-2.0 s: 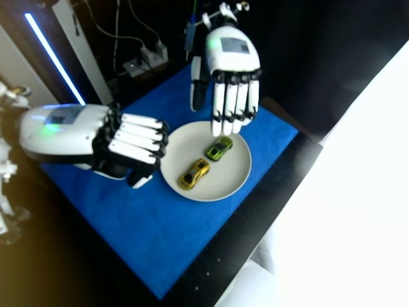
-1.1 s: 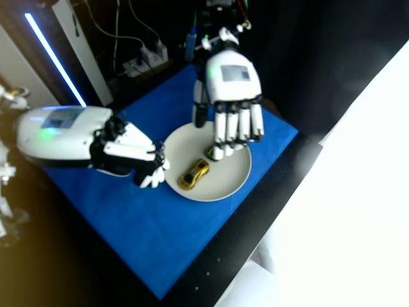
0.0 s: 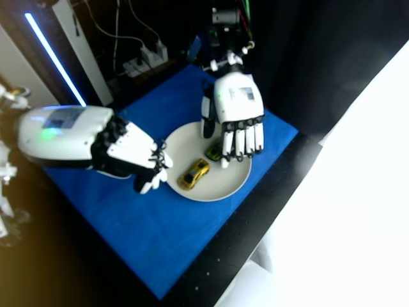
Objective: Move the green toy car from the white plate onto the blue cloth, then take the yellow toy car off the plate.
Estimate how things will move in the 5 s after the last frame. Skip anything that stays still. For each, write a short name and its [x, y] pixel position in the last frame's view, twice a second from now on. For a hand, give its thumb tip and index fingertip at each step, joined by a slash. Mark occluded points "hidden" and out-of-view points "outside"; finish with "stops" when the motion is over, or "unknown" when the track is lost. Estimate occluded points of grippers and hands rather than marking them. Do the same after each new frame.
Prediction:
green toy car: [219, 148] [219, 148] [217, 147] [214, 147] [210, 141] [206, 113] [193, 93] [183, 94] [178, 100] stops
left robot hand: [128, 175]/[140, 192] [128, 173]/[137, 191] [129, 172]/[139, 189] [130, 172]/[140, 188] [130, 173]/[141, 188] [129, 173]/[139, 187] [127, 175]/[135, 192] [127, 175]/[133, 193] [128, 174]/[134, 194] [142, 174]/[152, 193] [173, 174]/[184, 193]
right robot hand: [207, 137]/[224, 167] [208, 139]/[226, 168] [210, 142]/[225, 164] [208, 142]/[222, 162] [203, 136]/[217, 153] [197, 111]/[207, 119] [185, 90]/[191, 99] [175, 84]/[184, 100] [167, 79]/[190, 105] [170, 77]/[201, 102] [182, 82]/[207, 100]

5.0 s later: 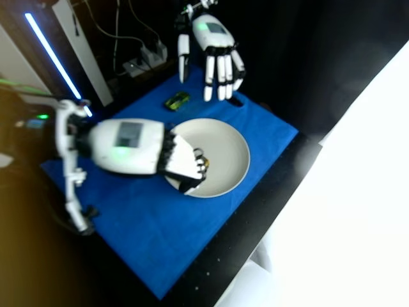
yellow toy car: [193, 170] [193, 170] [193, 170] [193, 170] [193, 170] [194, 170] [197, 173] [198, 175] hidden [163, 159] [135, 159]
left robot hand: [173, 174]/[184, 193] [184, 171]/[201, 185] [187, 175]/[203, 193] [189, 176]/[206, 195] [190, 178]/[204, 198] [191, 175]/[208, 194] [192, 176]/[205, 194] [187, 176]/[198, 193] [174, 174]/[185, 190] [146, 174]/[163, 175] [120, 171]/[135, 166]
right robot hand: [182, 82]/[207, 100] [183, 84]/[206, 100] [183, 84]/[204, 101] [193, 86]/[201, 90] [193, 86]/[201, 89] [194, 85]/[202, 88] stops

